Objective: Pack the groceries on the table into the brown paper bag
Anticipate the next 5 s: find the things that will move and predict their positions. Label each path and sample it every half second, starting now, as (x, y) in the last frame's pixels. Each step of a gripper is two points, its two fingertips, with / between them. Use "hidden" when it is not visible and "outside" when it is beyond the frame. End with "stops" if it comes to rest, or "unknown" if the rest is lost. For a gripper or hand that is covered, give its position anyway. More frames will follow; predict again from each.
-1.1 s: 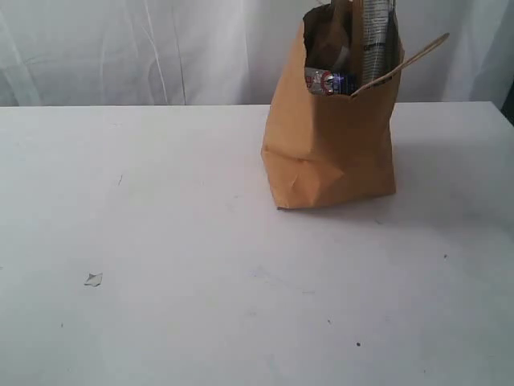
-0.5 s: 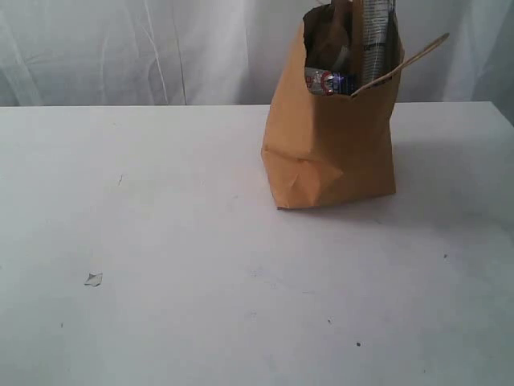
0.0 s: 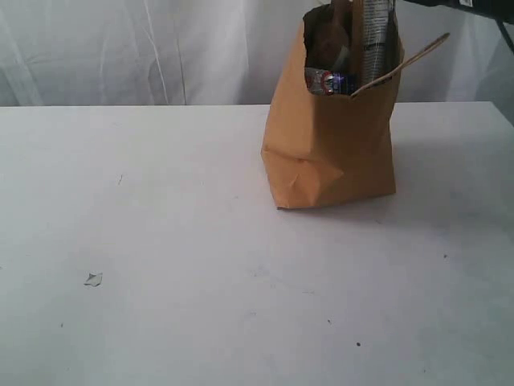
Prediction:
robot's right gripper: outside (338, 15)/(340, 14) (320, 21)/(381, 17) (317, 19)/(377, 16) outside outside outside outside outside outside outside

